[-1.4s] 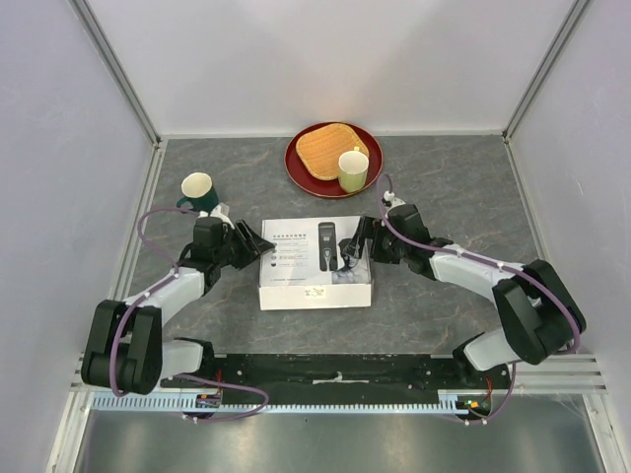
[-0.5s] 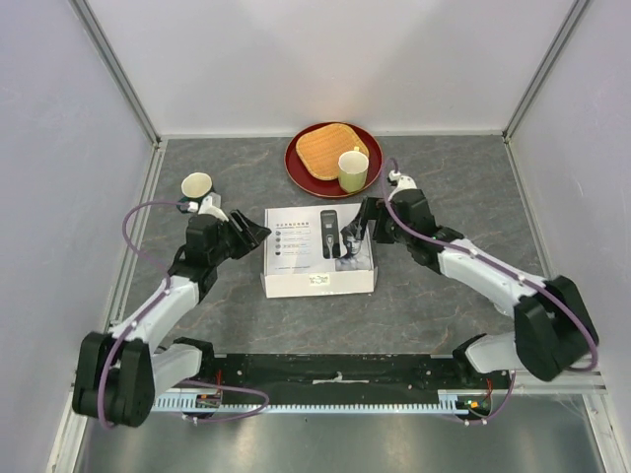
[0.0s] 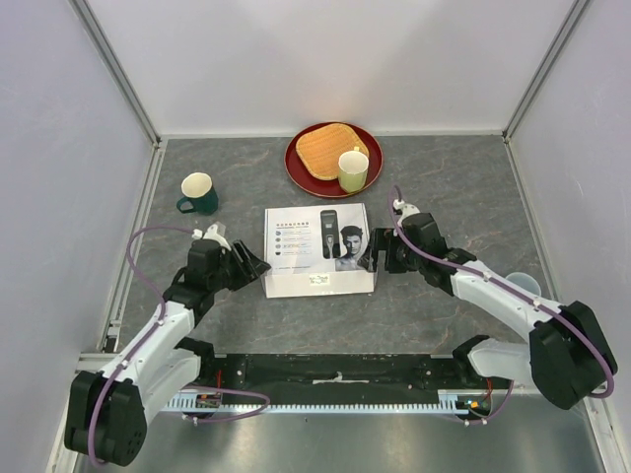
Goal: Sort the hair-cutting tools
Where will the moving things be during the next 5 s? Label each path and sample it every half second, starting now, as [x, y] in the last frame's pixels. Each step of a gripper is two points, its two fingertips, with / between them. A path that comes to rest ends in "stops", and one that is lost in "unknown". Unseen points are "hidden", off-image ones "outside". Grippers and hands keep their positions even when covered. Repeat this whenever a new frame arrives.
robot's left gripper: [254, 273]/[268, 266] [265, 279]/[275, 274] [265, 282]/[274, 278] [265, 281]/[274, 277] [265, 283]/[272, 279] [265, 283]/[272, 280] [265, 283]/[272, 280] [266, 284]/[271, 282] [266, 287]/[270, 286] stops
robot's right gripper: [359, 263]/[386, 262] [351, 278]/[374, 278] [352, 280]/[374, 283] [352, 279]/[374, 283] [353, 278]/[374, 282] [357, 278]/[374, 281] stops

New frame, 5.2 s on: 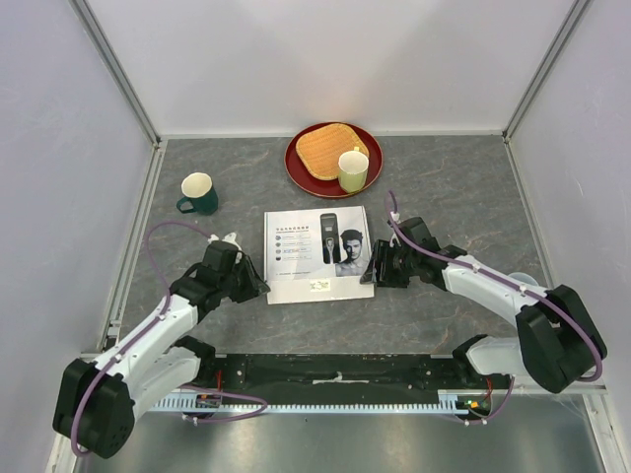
white hair clipper box: [318, 254] [318, 254] [318, 254] [317, 253] [320, 256] [323, 259] [330, 266] [332, 264] stops
robot's left gripper: [264, 290]/[268, 289] [263, 290]/[266, 289] [261, 239]/[269, 236] [288, 190]/[297, 187] [306, 197]/[314, 195] [304, 220]/[309, 219] [296, 241]/[301, 240] [299, 243]/[303, 242] [294, 245]/[299, 243] [273, 263]/[279, 260] [280, 280]/[283, 280]
robot's right gripper: [361, 281]/[377, 284] [363, 281]/[379, 284] [347, 280]/[362, 280] [334, 298]/[344, 298] [346, 293]/[357, 294] [369, 283]/[381, 284] [382, 260]/[394, 263] [387, 250]/[397, 254] [386, 243]/[395, 248] [401, 277]/[410, 280] [380, 303]/[387, 305]

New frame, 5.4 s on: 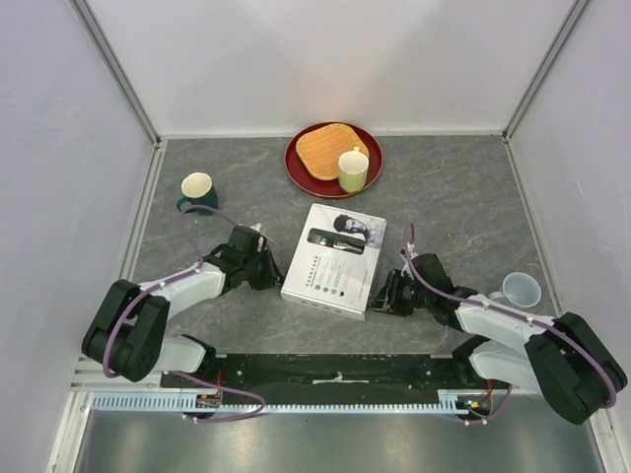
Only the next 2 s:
robot's left gripper: [285, 283]/[286, 283] [288, 282]/[288, 282] [285, 286]/[287, 286] [237, 269]/[266, 260] [221, 262]/[252, 253]
robot's right gripper: [367, 307]/[373, 309] [362, 308]/[367, 310] [383, 292]/[397, 298] [412, 262]/[442, 275] [445, 236]/[477, 253]

